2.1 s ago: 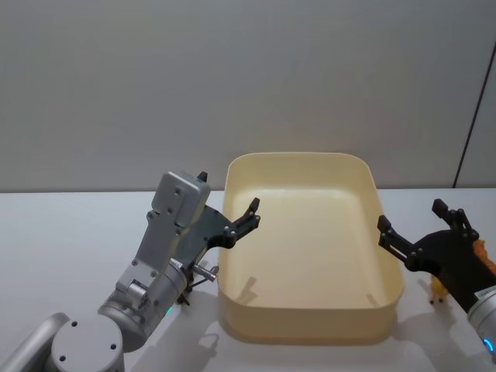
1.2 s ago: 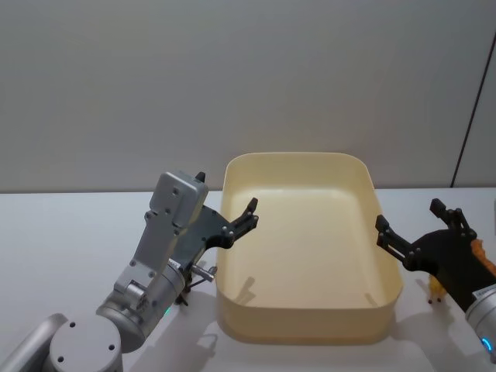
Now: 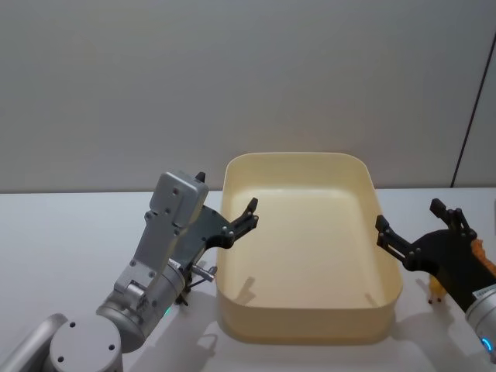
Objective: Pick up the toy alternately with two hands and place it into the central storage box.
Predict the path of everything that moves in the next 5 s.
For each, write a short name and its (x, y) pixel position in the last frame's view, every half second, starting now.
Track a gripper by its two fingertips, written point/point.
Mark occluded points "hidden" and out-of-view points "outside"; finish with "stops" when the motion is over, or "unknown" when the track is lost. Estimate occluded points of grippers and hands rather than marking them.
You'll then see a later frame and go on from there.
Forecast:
black toy panther: (182, 274) (182, 274) (182, 274) (182, 274) (182, 274) (182, 274) (182, 274) (182, 274) (182, 273) (176, 265) (161, 231)
robot's left gripper: (199, 176)/(249, 200) (197, 182)/(246, 206) (162, 214)/(213, 234) (126, 250)/(179, 261) (115, 268)/(167, 277) (125, 267)/(175, 277) (134, 264)/(183, 275) (145, 261)/(190, 273) (158, 260)/(188, 268) (165, 261)/(180, 265) (138, 221)/(154, 225)

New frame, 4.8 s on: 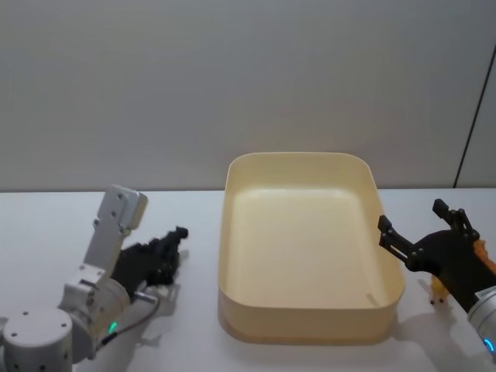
black toy panther: (168, 255) (150, 195) (186, 179) (219, 181) (248, 208) (277, 236) stops
robot's left gripper: (150, 244)/(166, 248) (133, 183)/(150, 188) (165, 157)/(181, 163) (223, 162)/(238, 170) (262, 160)/(283, 173) (266, 155)/(305, 179) (269, 154)/(310, 179) stops
robot's right gripper: (380, 217)/(432, 201) (380, 217)/(432, 201) (380, 217)/(432, 201) (380, 217)/(432, 201) (380, 217)/(432, 201) (380, 217)/(432, 201) (380, 217)/(432, 201) (382, 217)/(434, 199) (418, 239)/(471, 222) (446, 273)/outside (443, 289)/outside

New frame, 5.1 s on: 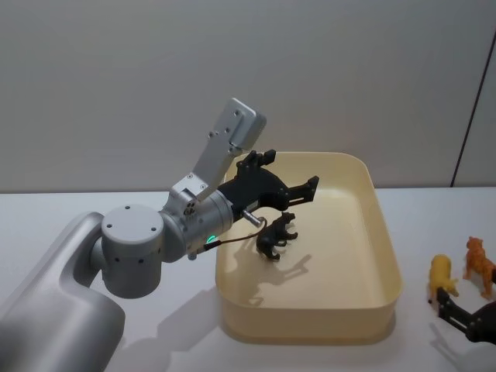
yellow toy cow: (440, 278) (440, 278) (443, 278) (437, 274) (432, 270) (442, 245) (447, 196) (406, 176) (346, 250) (333, 273) (330, 275)
robot's right gripper: (440, 290)/(493, 272) (424, 284)/(475, 266) (409, 275)/(456, 258) (413, 268)/(439, 259) (418, 266)/(433, 260) (429, 244)/(445, 239) (439, 191)/(457, 185) (393, 170)/(409, 163) (344, 180)/(369, 167) (363, 179)/(410, 158) (420, 190)/(472, 172)

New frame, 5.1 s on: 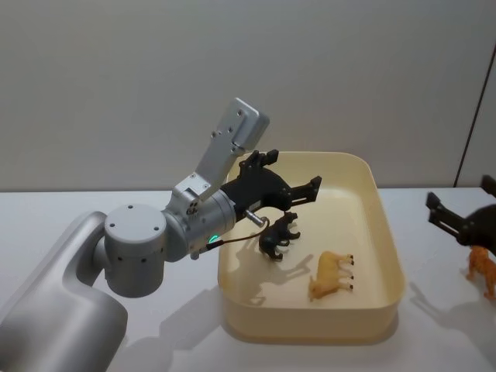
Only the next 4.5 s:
yellow toy cow: (329, 275) (327, 275) (329, 275) (329, 275) (329, 275) (329, 275) (329, 275) (329, 275) (329, 275) (320, 280)
orange toy tiger: (481, 265) (481, 265) (481, 265) (481, 265) (477, 265) (474, 265) (465, 248) (453, 220) (408, 188) (347, 237)
robot's right gripper: (429, 195)/(481, 178) (472, 225)/outside (482, 254)/outside (472, 266)/outside (453, 270)/outside (455, 268)/(483, 261) (460, 263)/(475, 259) (444, 224)/(459, 220) (396, 192)/(410, 186) (341, 181)/(361, 169)

